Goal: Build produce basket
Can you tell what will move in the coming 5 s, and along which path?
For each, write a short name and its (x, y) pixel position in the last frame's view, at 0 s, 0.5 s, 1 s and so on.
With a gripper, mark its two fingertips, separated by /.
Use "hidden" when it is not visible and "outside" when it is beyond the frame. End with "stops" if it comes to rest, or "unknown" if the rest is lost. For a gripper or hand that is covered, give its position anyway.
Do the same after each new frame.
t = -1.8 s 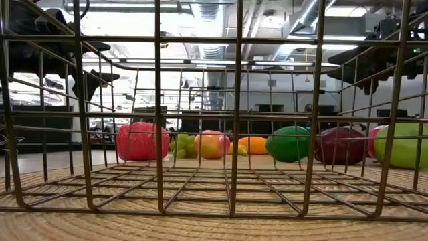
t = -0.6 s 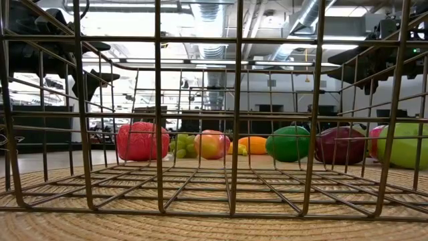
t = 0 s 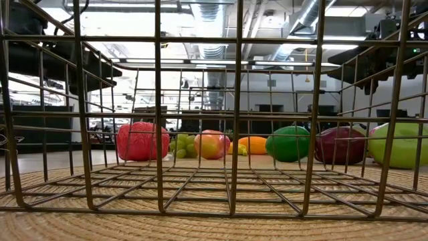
speckled green pear: (349, 141) (349, 141) (349, 141) (349, 141) (349, 141) (349, 141) (349, 141) hidden (297, 89) (259, 32) (257, 24)
robot's left gripper: (117, 86)/(122, 76) (114, 95)/(122, 73) (120, 81)/(122, 55) (126, 55)/(134, 27) (135, 65)/(146, 39) (134, 66)/(145, 41) (133, 67)/(144, 42) (132, 68)/(144, 45) (132, 68)/(145, 45) (132, 69)/(144, 45) (130, 71)/(140, 48)
robot's right gripper: (326, 68)/(326, 81) (328, 51)/(327, 75) (339, 16)/(338, 39) (329, 38)/(341, 42) (355, 95)/(368, 92) (339, 122)/(354, 126) (341, 145)/(354, 145) (340, 144)/(348, 144) (298, 92)/(307, 97) (252, 13)/(256, 30) outside

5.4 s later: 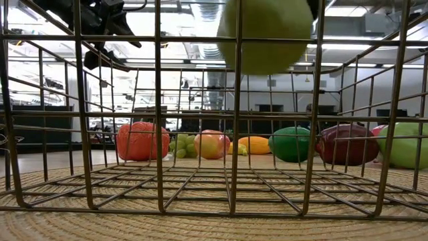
speckled green pear: (265, 31) (292, 63) (323, 59) (328, 92) (317, 122) (308, 139) stops
dark purple apple: (348, 145) (348, 145) (348, 145) (348, 145) (348, 145) (348, 145) (348, 145) (348, 145) (337, 126) (318, 95) (257, 17)
robot's right gripper: (251, 5)/(259, 41) (294, 54)/(291, 71) (340, 32)/(307, 58) (343, 78)/(308, 96) (341, 84)/(301, 106) outside/(272, 22) (331, 52)/(323, 63) (347, 135)/(333, 135) (340, 151)/(328, 149) (306, 88)/(304, 97) outside

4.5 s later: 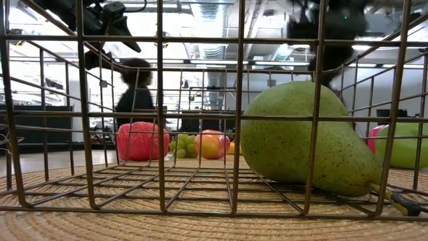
speckled green pear: (308, 139) (308, 139) (323, 139) (342, 140) (360, 142) (368, 139) stops
dark purple apple: (318, 95) (257, 17) (257, 30) (272, 66) (286, 94) (279, 130) (272, 139) stops
wire basket: (219, 112) (219, 112) (223, 113) (228, 113) (233, 113) (235, 113) stops
robot's right gripper: (306, 88)/(304, 97) outside outside/(206, 18) (251, 76)/(248, 90) (282, 86)/(275, 95) (285, 88)/(276, 97) (281, 9)/(281, 39) (325, 62)/(349, 60) (375, 119)/(414, 106) (372, 137)/(413, 127) (370, 147)/(411, 140)

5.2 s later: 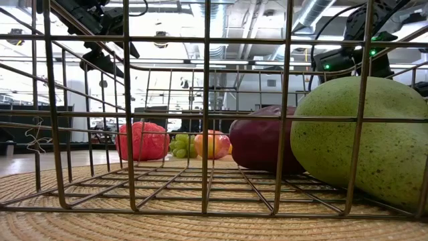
speckled green pear: (366, 141) (366, 141) (366, 141) (366, 141) (366, 141) (366, 141) (366, 141) (376, 139) stops
red pomegranate: hidden hidden hidden (253, 21) hidden hidden (251, 65) (243, 114) (149, 118) (173, 123) (170, 124)
robot's right gripper: (370, 147)/(409, 141) (365, 144)/(396, 139) (298, 92)/(320, 97) outside/(256, 4) outside outside/(239, 30) (251, 25)/(243, 74) (273, 6)/(252, 83) outside/(299, 40) (371, 54)/(384, 57) (371, 128)/(409, 131)

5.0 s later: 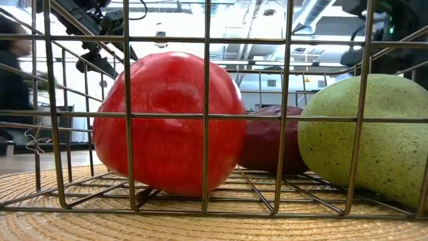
speckled green pear: (372, 139) (372, 139) (372, 139) (372, 139) (373, 139) (374, 139) (374, 139) (370, 131) (362, 117) (365, 135) (366, 140)
red pomegranate: (170, 124) (169, 124) (169, 124) (169, 124) (170, 124) (180, 123) (183, 123) (184, 111) (185, 86) (202, 115) (193, 123)
bright green pear: hidden hidden (384, 88) (312, 37) (232, 10) (207, 14) (191, 20) hidden hidden (164, 141) (160, 141)
wire basket: (237, 112) (237, 112) (237, 112) (237, 112) (236, 112) (235, 112) (234, 112) (234, 100) (232, 83) (234, 106) (234, 112)
robot's left gripper: (122, 79)/(136, 61) (122, 79)/(136, 61) (121, 80)/(134, 63) (121, 80)/(134, 63) (121, 80)/(134, 63) (120, 81)/(134, 63) (119, 81)/(133, 65) (117, 83)/(132, 66) stops
robot's right gripper: (371, 128)/(409, 131) (385, 168)/(425, 165) (379, 147)/(415, 151) outside/(284, 30) (180, 13)/(198, 50) (160, 45)/(168, 67) outside/(171, 1) (158, 81)/(157, 97) (162, 112)/(164, 120) (169, 73)/(168, 97) outside/(161, 24)

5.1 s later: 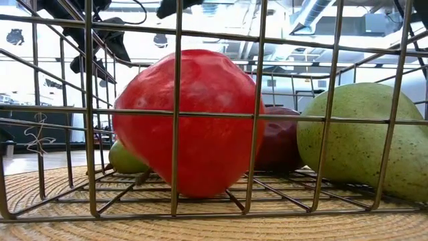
speckled green pear: (366, 140) (365, 134) (363, 128) (361, 122) (378, 133) (381, 135) stops
red pomegranate: (189, 123) (189, 114) (189, 105) (189, 96) (214, 113) (229, 121) stops
wrinkled red fruit: hidden hidden hidden hidden hidden hidden hidden hidden hidden (246, 0) (293, 6)
wire basket: (234, 112) (233, 104) (231, 95) (230, 86) (236, 113) (237, 118) stops
robot's left gripper: (116, 83)/(131, 68) (110, 86)/(125, 72) stops
robot's right gripper: outside/(157, 21) (129, 69)/(153, 81) (126, 124)/(152, 130) (124, 128)/(153, 136) (131, 97)/(161, 109) (138, 98)/(176, 112) (134, 127)/(177, 136) (139, 132)/(178, 139) (147, 121)/(174, 128) outside/(205, 17) outside

